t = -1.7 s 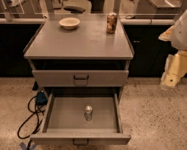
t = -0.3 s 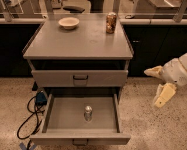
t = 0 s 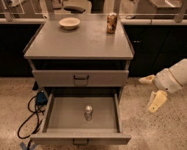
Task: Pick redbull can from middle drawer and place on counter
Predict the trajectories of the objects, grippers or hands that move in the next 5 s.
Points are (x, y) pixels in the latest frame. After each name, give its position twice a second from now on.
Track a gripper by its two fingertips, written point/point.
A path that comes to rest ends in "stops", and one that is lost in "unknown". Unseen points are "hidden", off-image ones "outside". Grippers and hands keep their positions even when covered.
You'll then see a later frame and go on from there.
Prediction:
robot gripper: (139, 80)/(150, 112) (140, 82)/(151, 115) (134, 87)/(140, 119) (128, 90)/(128, 121) (128, 88)/(125, 120) (126, 90)/(121, 123) (124, 95)/(114, 127) (123, 99)/(111, 130) (116, 105)/(106, 135) (107, 112)/(100, 140) (102, 117)/(96, 143)

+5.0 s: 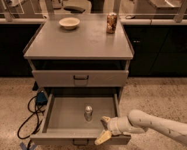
robot gripper: (102, 117)/(96, 143) (101, 112)/(94, 142) (98, 109)/(92, 141) (96, 108)/(89, 139) (93, 106)/(86, 138) (90, 103)/(82, 134) (86, 100)/(77, 129) (87, 99)/(77, 128) (88, 98)/(77, 125) (89, 95)/(77, 121) (90, 95)/(77, 120)

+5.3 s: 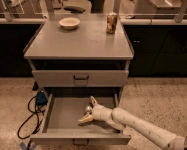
silver redbull can: (89, 113) (89, 113) (88, 113) (88, 113) (86, 108) (84, 98) (81, 85) (80, 79) (75, 62) (70, 44) (65, 34)
robot gripper: (91, 96)/(78, 121) (87, 100)/(79, 116) (85, 101)/(80, 112) (84, 102)/(80, 110) (82, 97)/(79, 105) (78, 87)/(76, 96) (73, 74)/(72, 84) (71, 68)/(70, 78) (63, 49)/(63, 60) (56, 30)/(57, 42) (49, 20)/(51, 32)

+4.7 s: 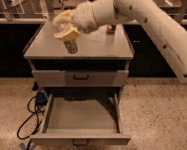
silver redbull can: (68, 38) (63, 32) (54, 29) (60, 13) (67, 5) (76, 2) (93, 0) (97, 9) (99, 18) (99, 24) (100, 28)
robot gripper: (53, 23)/(54, 36) (46, 19)/(49, 30) (36, 16)/(39, 27) (45, 4)/(47, 7) (54, 0)/(55, 0) (65, 0)/(66, 0) (82, 0)/(82, 0) (88, 0)/(86, 2) (90, 4)/(88, 9) (92, 10)/(90, 16) (94, 13)/(92, 21)

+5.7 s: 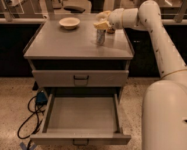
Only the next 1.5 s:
robot gripper: (96, 17)/(94, 25) (96, 17)/(93, 27) (96, 17)/(92, 28) (96, 17)/(91, 29)

